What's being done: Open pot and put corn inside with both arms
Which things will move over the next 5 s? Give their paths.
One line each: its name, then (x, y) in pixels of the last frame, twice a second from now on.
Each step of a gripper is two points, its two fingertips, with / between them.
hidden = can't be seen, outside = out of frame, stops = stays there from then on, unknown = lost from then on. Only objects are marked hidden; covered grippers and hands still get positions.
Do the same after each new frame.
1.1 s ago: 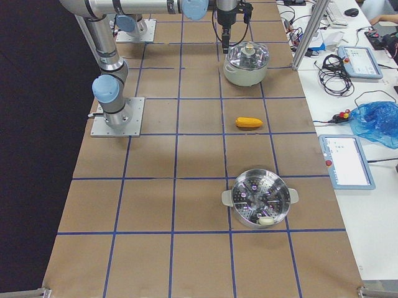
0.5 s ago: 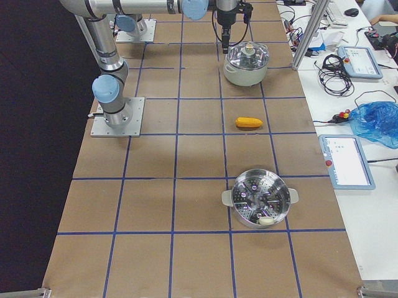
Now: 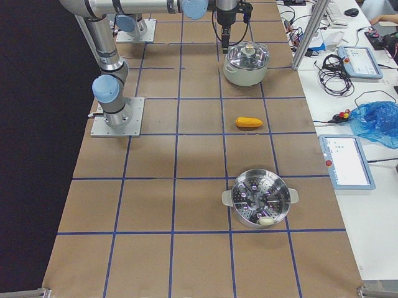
yellow corn cob: (249, 122) (249, 122) (249, 122) (249, 119) (250, 114) (251, 102) (253, 73) (252, 57) (249, 59) (247, 63) (247, 64)
glass pot lid: (248, 55) (248, 55) (248, 55) (248, 55) (248, 55) (246, 51) (240, 38) (236, 31) stops
left gripper: (225, 53)/(225, 49) (238, 87)/(237, 81) (250, 120)/(249, 114) (252, 124)/(252, 117) (252, 120)/(252, 113) (253, 108)/(253, 101) (255, 78)/(254, 71) (254, 61)/(254, 55) (251, 60)/(251, 54) (251, 54)/(251, 48) (242, 50)/(242, 46)
right gripper: outside outside (251, 47)/(251, 42) (251, 48)/(250, 43) (250, 49)/(250, 45) (248, 46)/(247, 42) (241, 34)/(241, 30) (238, 27)/(237, 24) stops

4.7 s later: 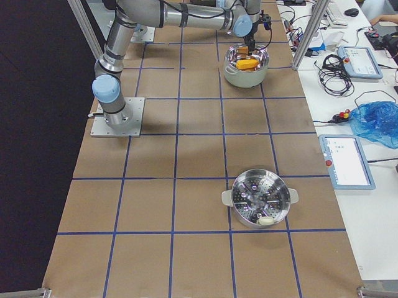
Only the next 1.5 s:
left gripper: (251, 52)/(251, 47) (238, 50)/(238, 45) (225, 48)/(225, 44) (215, 47)/(215, 43)

